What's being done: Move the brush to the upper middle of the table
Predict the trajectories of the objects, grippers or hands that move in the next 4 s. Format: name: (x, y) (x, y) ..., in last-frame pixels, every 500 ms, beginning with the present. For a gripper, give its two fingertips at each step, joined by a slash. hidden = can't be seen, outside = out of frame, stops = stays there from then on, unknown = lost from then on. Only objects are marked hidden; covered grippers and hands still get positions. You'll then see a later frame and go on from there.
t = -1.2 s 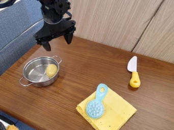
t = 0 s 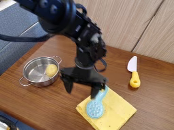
light blue brush: (97, 103) (98, 103) (99, 104) (100, 104) (101, 88) (102, 68) (104, 48) (106, 51) (109, 54)
yellow cloth: (106, 109) (105, 109) (104, 108) (102, 108) stops
black robot gripper: (69, 93)/(93, 99) (76, 99)/(96, 104) (83, 104)/(100, 110) (89, 110)/(104, 116) (95, 96)/(107, 98) (100, 76)/(110, 75) (105, 56)/(113, 52) (107, 59)/(116, 54) (109, 62)/(118, 56)

